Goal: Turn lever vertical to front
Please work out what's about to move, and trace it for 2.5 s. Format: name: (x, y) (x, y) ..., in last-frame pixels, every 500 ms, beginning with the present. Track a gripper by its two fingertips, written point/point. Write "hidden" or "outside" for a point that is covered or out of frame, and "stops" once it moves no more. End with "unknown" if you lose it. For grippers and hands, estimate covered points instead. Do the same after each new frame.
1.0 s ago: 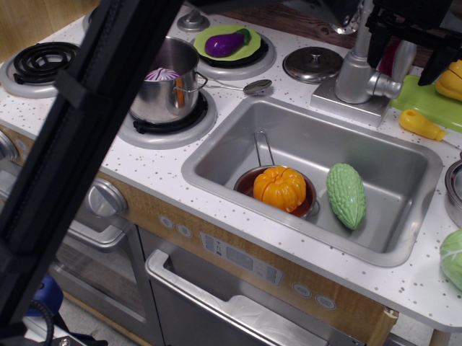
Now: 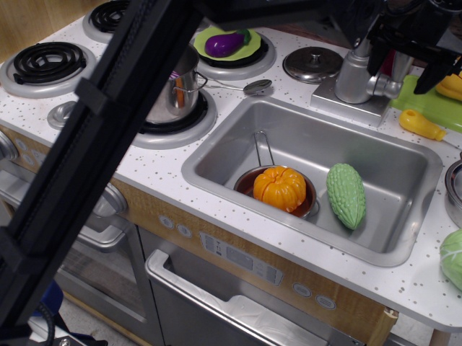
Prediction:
silver faucet lever: (400, 68) (400, 68) (400, 68) (398, 72) (395, 77) (393, 85)
black gripper: (371, 75)/(417, 94) (378, 60)/(425, 78) (386, 58)/(421, 71) (384, 67)/(414, 77) (382, 78)/(408, 86) (377, 94)/(403, 101)

